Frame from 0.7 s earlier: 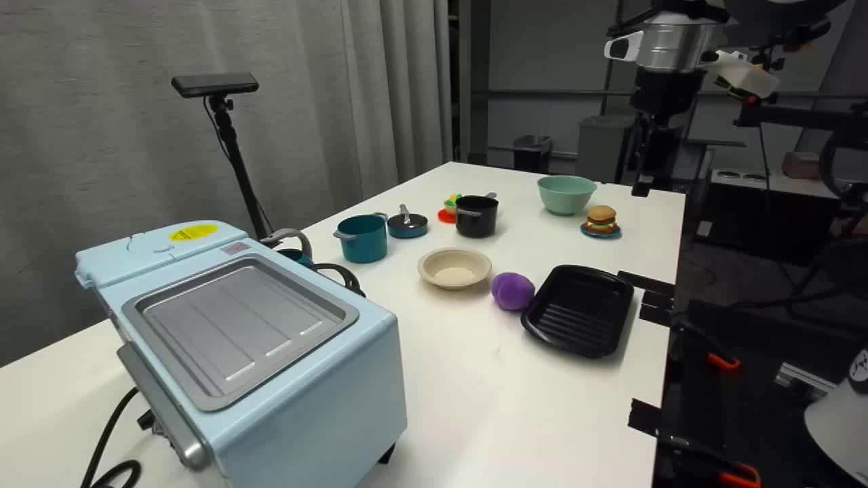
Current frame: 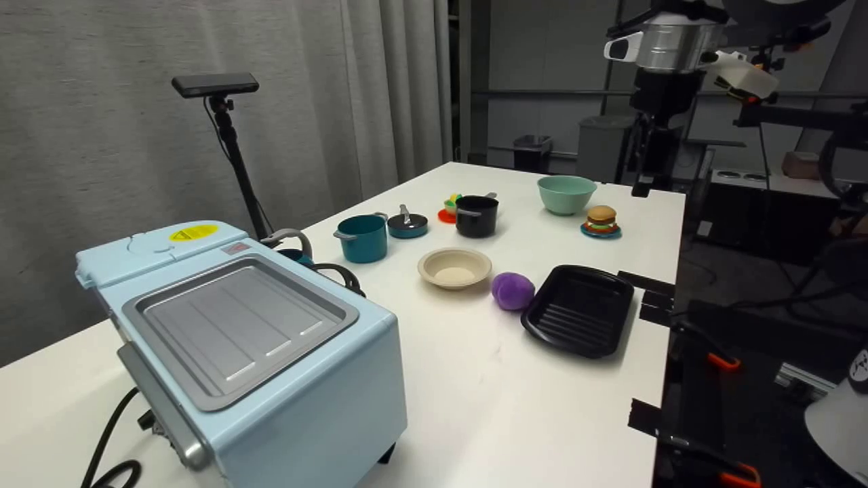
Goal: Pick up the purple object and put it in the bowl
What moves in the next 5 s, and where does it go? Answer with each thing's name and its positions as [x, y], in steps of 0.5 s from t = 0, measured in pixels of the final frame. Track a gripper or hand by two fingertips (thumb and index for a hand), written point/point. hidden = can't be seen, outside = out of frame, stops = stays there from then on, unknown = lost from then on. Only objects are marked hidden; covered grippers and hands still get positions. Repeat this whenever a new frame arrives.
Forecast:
purple plush ball: [513, 291] [513, 291] [513, 291] [513, 291] [513, 291] [512, 291] [509, 287] [492, 261] [475, 235] [461, 230] [454, 264]
black robot gripper: [639, 195]/[648, 180] [618, 204]/[629, 188] [594, 216]/[606, 198] [553, 249]/[567, 228] [517, 280]/[532, 255] [508, 292]/[525, 270] [498, 300]/[516, 279] [481, 273]/[502, 256] [464, 246]/[487, 232] [451, 239]/[475, 228] [443, 271]/[467, 260]
human hand: outside outside outside outside outside outside outside outside outside [804, 136]/[777, 141] [807, 153]/[768, 163]

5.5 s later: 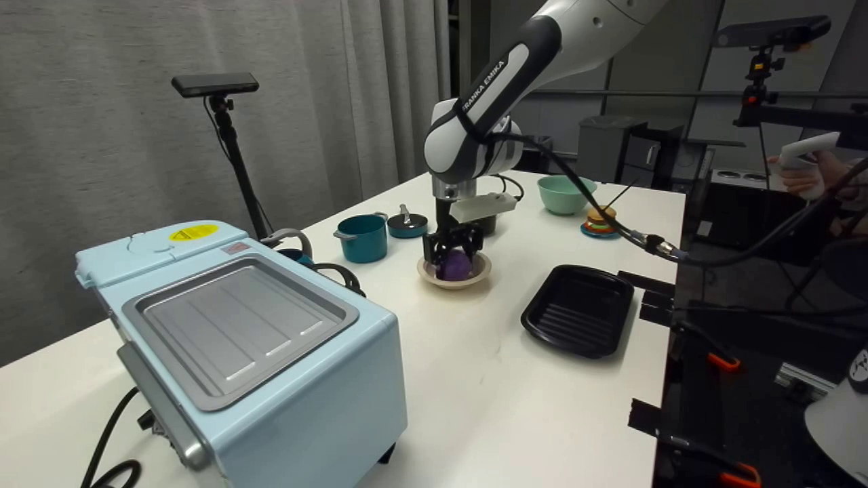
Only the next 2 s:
human hand: [808, 153]/[770, 161] [811, 134]/[783, 138] [842, 111]/[817, 118] [850, 108]/[823, 115] outside

